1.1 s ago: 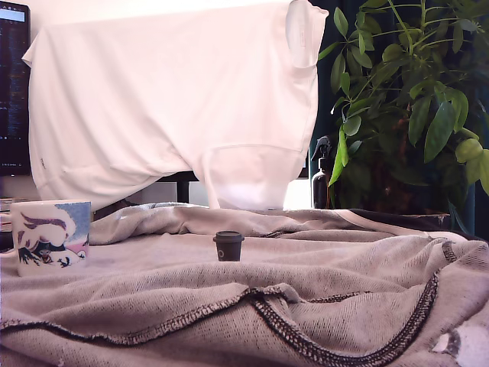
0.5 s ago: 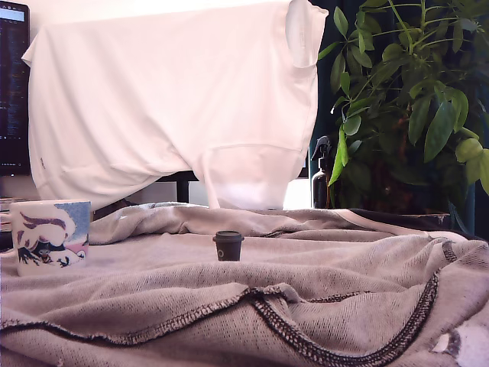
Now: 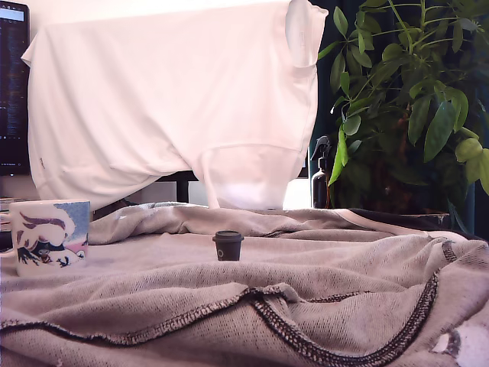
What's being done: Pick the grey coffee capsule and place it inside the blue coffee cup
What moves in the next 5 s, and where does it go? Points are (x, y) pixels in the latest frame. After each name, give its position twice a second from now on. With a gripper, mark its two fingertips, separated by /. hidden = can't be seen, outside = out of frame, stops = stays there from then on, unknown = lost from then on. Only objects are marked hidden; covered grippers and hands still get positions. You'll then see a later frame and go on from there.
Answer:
grey coffee capsule: (228, 246) (228, 246) (228, 246) (228, 246) (228, 246) (228, 246) (228, 246) (228, 246) (227, 246) (224, 231) (207, 195)
gripper: outside (16, 48)/(16, 48) (132, 111)/(141, 105) (187, 208)/(219, 203) (211, 239)/(256, 235) (215, 243)/(261, 239) (210, 243)/(258, 234) (213, 241)/(256, 232) (217, 263)/(255, 256) (223, 264)/(242, 260) (219, 219)/(237, 213)

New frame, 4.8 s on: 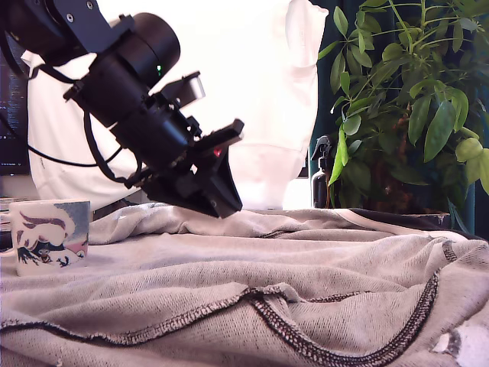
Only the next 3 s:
grey coffee capsule: (222, 203) (182, 180) hidden hidden hidden hidden hidden
gripper: (224, 216)/(242, 210) (183, 193)/(200, 188) (83, 163)/(103, 159) (35, 172)/(57, 170) (18, 178)/(56, 175) (19, 177)/(41, 176) (24, 87)/(25, 87)

